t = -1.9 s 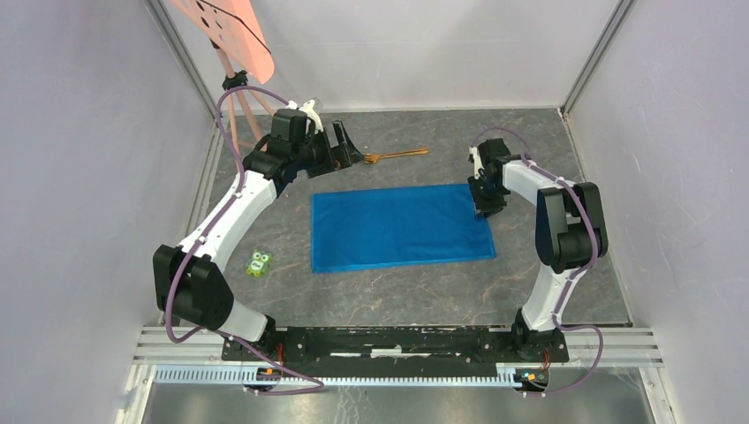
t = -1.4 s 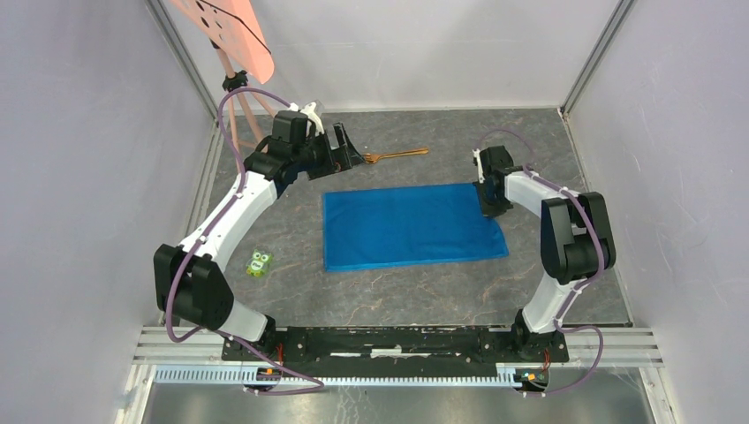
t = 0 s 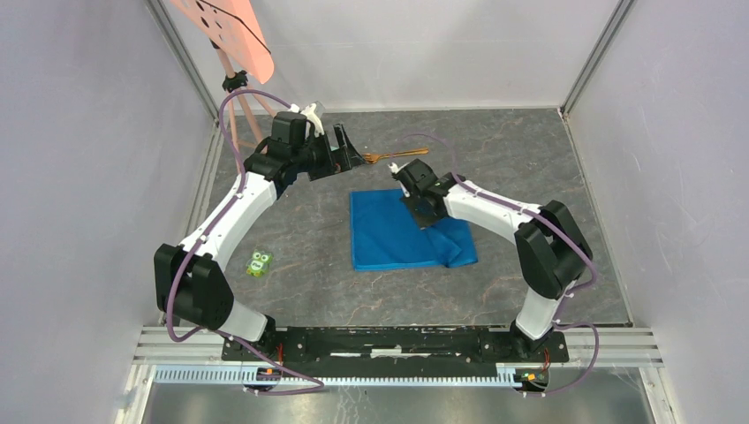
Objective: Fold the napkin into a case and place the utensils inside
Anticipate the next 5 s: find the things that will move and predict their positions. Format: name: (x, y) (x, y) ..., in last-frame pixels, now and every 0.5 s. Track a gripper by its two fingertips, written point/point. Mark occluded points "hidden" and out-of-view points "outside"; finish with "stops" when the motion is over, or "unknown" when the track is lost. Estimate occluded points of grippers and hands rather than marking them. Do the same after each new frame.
blue cloth napkin: (408, 230) (400, 231) (396, 230) (392, 230) (391, 230) stops
robot's left gripper: (339, 170)/(364, 162) (338, 169)/(363, 162) (337, 169)/(362, 161) (336, 169)/(361, 161) (337, 166)/(362, 159) (315, 173)/(343, 165) (309, 178)/(338, 169) stops
robot's right gripper: (426, 222)/(426, 222) (393, 223)/(393, 223) (378, 219)/(378, 219) (375, 218)/(375, 218) (375, 216)/(375, 216) (369, 219)/(369, 219) (366, 220)/(366, 220) (355, 221)/(362, 218) (370, 219)/(388, 214) (388, 215)/(399, 215) (388, 215)/(389, 215)

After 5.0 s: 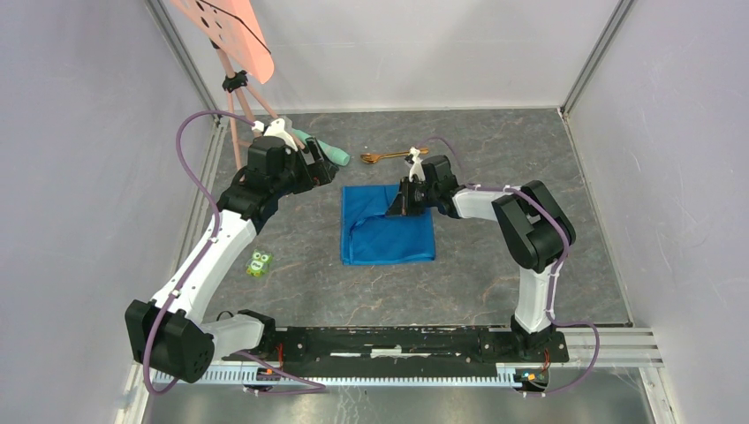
blue cloth napkin: (387, 225) (387, 224) (384, 220) (389, 221) (415, 222) (417, 224) (421, 228) (432, 235) stops
robot's left gripper: (307, 176)/(336, 167) (307, 176)/(335, 167) (316, 208)/(343, 200) (328, 225)/(352, 216) (342, 214)/(367, 205) (359, 208)/(382, 208) (371, 237)/(385, 236) (376, 266)/(389, 263) (385, 263)/(394, 261) stops
robot's right gripper: (387, 213)/(388, 213) (351, 185)/(353, 186) (372, 204)/(381, 203) (402, 249)/(404, 247) (427, 203)/(442, 197) (433, 237)/(448, 231) (437, 242)/(452, 237) (464, 255)/(484, 253) (467, 269)/(482, 269) (465, 267)/(475, 268) (465, 269)/(472, 269)

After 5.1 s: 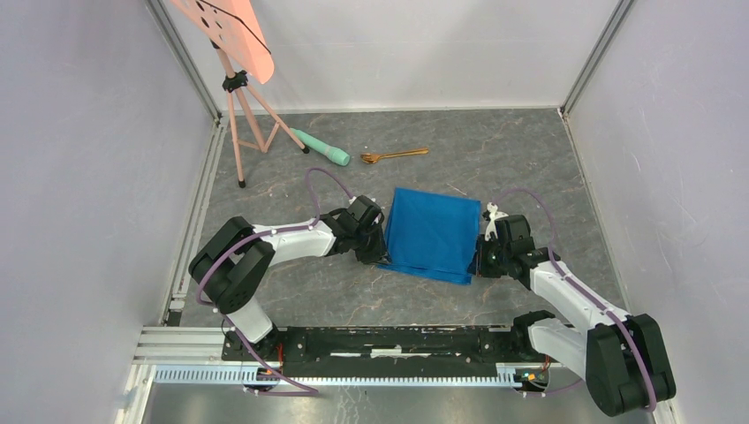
robot's left gripper: (389, 262)/(391, 262) (389, 260)/(389, 260) (386, 258)/(386, 258) (383, 260)/(383, 260) (381, 262)/(381, 262) (368, 267)/(375, 266) (386, 262)/(389, 261) (386, 268)/(388, 268) stops
robot's right gripper: (468, 270)/(470, 270) (469, 270)/(469, 270) (467, 275)/(467, 275) (465, 275)/(465, 275) (463, 277)/(463, 277) (462, 266)/(474, 266) (456, 274)/(460, 274) (441, 248)/(453, 248) (384, 210)/(390, 211) (379, 207)/(384, 208) (386, 183)/(393, 184)

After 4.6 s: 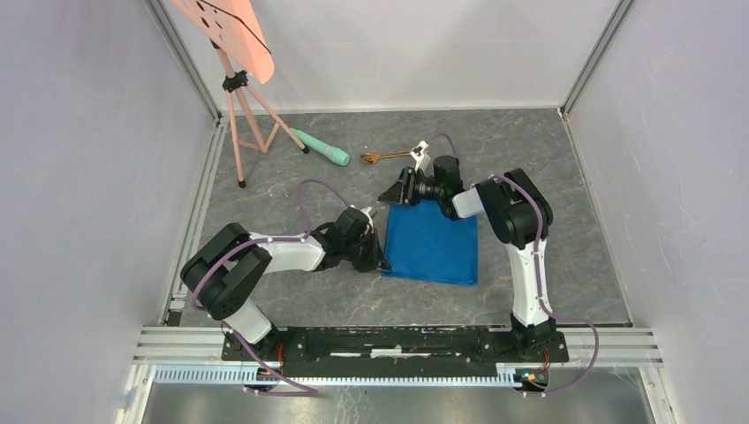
robot's left gripper: (389, 269)/(389, 269) (387, 275)/(390, 274) (386, 254)/(396, 253) (375, 270)/(380, 269) (386, 276)/(389, 276) stops
robot's right gripper: (380, 198)/(386, 199) (399, 182)/(407, 183) (441, 222)/(454, 223) (462, 273)/(472, 273) (467, 279)/(474, 280) stops

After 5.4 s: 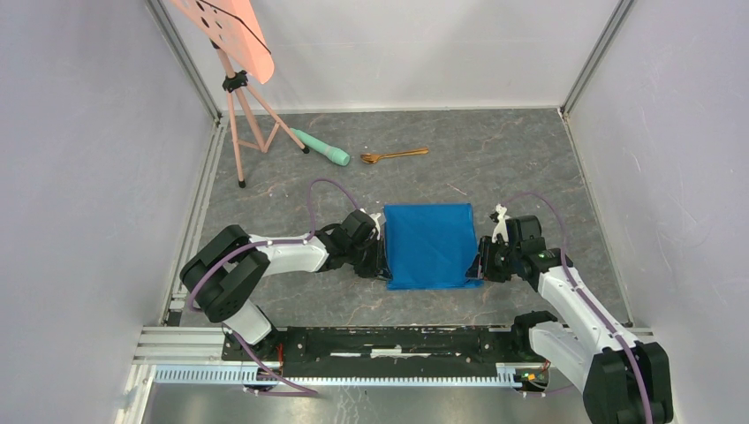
robot's right gripper: (466, 274)/(472, 275) (468, 273)/(474, 274) (470, 279)/(470, 279) (471, 276)/(474, 277) (473, 276)/(473, 276) (470, 274)/(470, 274) (468, 272)/(468, 272) (466, 262)/(466, 262) (451, 258)/(451, 258) (396, 212)/(396, 212) (393, 212)/(393, 212)

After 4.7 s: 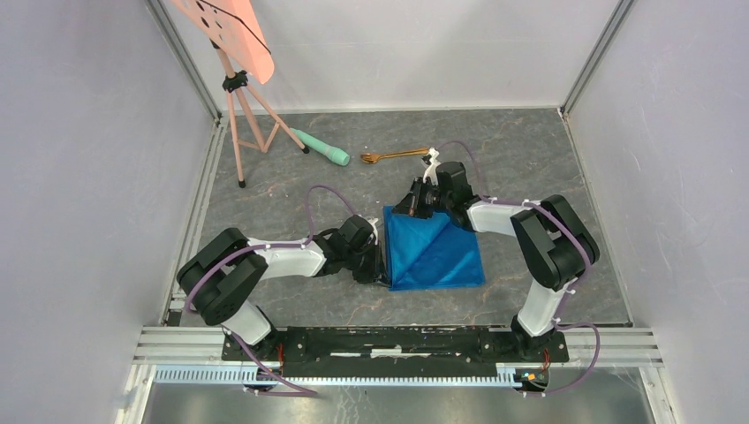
robot's left gripper: (389, 284)/(389, 284) (390, 284)/(390, 284) (390, 284)/(390, 284) (390, 284)/(391, 284) (375, 288)/(385, 287) (391, 269)/(398, 268) (412, 221)/(412, 221) (400, 213)/(400, 213) stops
robot's right gripper: (393, 211)/(393, 211) (391, 209)/(391, 209) (391, 211)/(391, 211) (391, 212)/(391, 212) (387, 209)/(393, 209) (390, 201)/(403, 199) (433, 210)/(440, 211) (440, 202)/(446, 204) (449, 201)/(456, 204) (471, 187)/(481, 190) (405, 224)/(413, 225)

